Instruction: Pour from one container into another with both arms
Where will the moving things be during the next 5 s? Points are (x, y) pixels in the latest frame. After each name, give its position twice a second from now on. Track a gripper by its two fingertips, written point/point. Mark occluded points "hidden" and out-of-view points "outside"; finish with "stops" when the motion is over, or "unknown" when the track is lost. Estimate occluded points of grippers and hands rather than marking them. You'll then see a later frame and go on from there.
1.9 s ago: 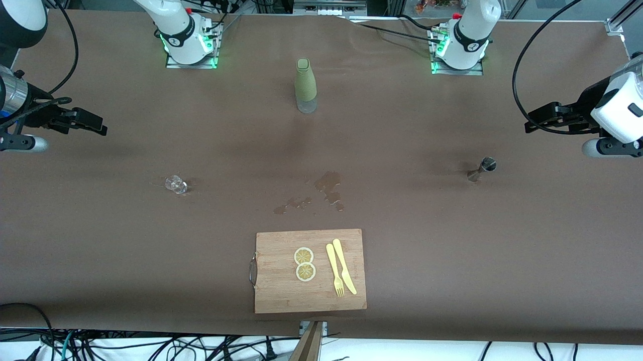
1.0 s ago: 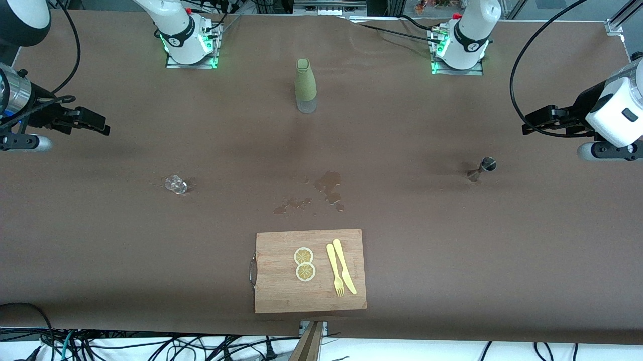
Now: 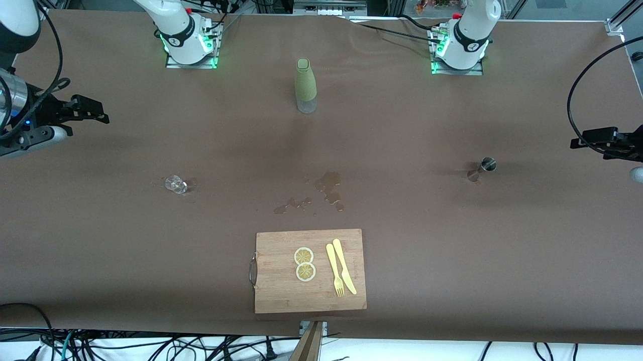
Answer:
small clear glass: (177, 185) (177, 185) (177, 185) (177, 185) (177, 185) (177, 185) (175, 183) (186, 184) (222, 183) (263, 185) (295, 190)
metal jigger: (481, 169) (481, 169) (481, 169) (481, 169) (481, 169) (481, 169) (481, 169) (481, 169) (481, 169) (479, 170) (464, 176)
robot's left gripper: (573, 144)/(603, 154) (575, 142)/(587, 162) (556, 138)/(556, 165) (523, 148)/(525, 175) (491, 156)/(494, 181) (482, 160)/(484, 185) (479, 162)/(480, 186) (479, 163)/(480, 185) (477, 169)/(478, 177) (476, 169)/(476, 175) (467, 172)/(467, 177)
robot's right gripper: (72, 132)/(105, 121) (88, 148)/(105, 122) (126, 169)/(126, 139) (154, 186)/(153, 159) (173, 195)/(172, 170) (186, 196)/(185, 171) (190, 187)/(190, 178) (199, 184)/(199, 180) (244, 183)/(243, 179) (279, 184)/(278, 180) (314, 195)/(313, 191)

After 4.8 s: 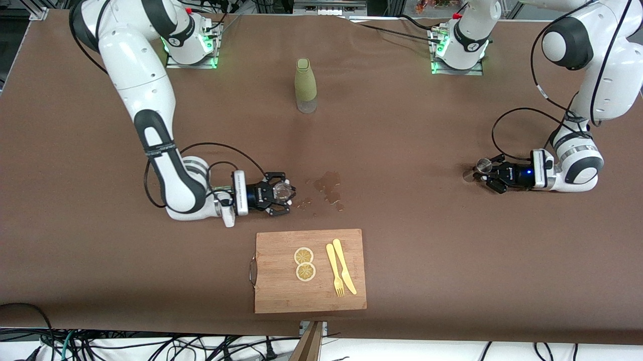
small clear glass: (283, 191) (311, 189) (337, 184) (345, 180) (342, 183) (341, 185) (341, 185) stops
metal jigger: (477, 170) (446, 183) (411, 194) (376, 195) (361, 192) (355, 189) stops
robot's left gripper: (473, 170)/(473, 175) (451, 179)/(451, 184) (407, 193)/(406, 199) (372, 194)/(371, 200) (359, 189)/(359, 195) (353, 185)/(352, 191) stops
robot's right gripper: (300, 193)/(300, 188) (328, 195)/(328, 191) (350, 190)/(351, 186) (357, 186)/(358, 182) (351, 190)/(352, 185) (349, 193)/(350, 189) stops

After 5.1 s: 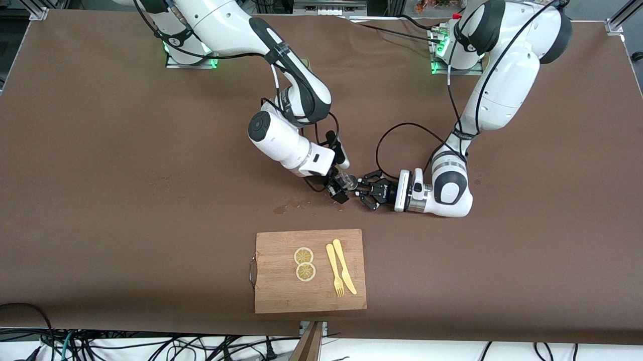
small clear glass: (345, 182) (344, 183) (340, 185) (322, 191) (274, 201) (224, 194) (184, 181) (170, 167) (172, 166) stops
metal jigger: (351, 188) (351, 188) (350, 188) (353, 190) (374, 198) (413, 196) (452, 189) (477, 180) (482, 176) stops
robot's left gripper: (348, 183)/(347, 189) (348, 183)/(347, 189) (348, 184)/(347, 190) (352, 187)/(351, 193) (371, 197)/(371, 203) (407, 200)/(407, 206) (452, 187)/(452, 192) (481, 178)/(481, 183) (482, 174)/(483, 179) (480, 171)/(481, 180) (500, 175)/(500, 200)
robot's right gripper: (347, 194)/(346, 191) (345, 195)/(344, 192) (344, 197)/(343, 193) (332, 198)/(332, 194) (290, 206)/(290, 201) (237, 204)/(237, 199) (198, 184)/(199, 180) (187, 173)/(188, 169) (186, 176)/(189, 162) (167, 175)/(170, 151) (145, 180)/(146, 154)

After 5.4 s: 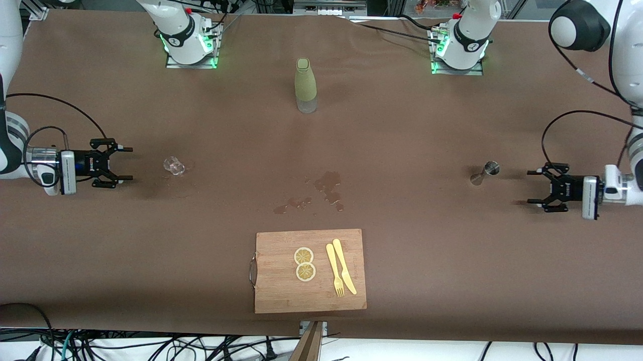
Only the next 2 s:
robot's left gripper: (527, 174)/(527, 200) (540, 177)/(550, 198) (527, 171)/(551, 185) (544, 155)/(576, 169) (541, 133)/(581, 142)
robot's right gripper: (132, 177)/(133, 151) (116, 163)/(124, 143) (85, 141)/(108, 128) (61, 117)/(97, 117) (39, 129)/(76, 133)

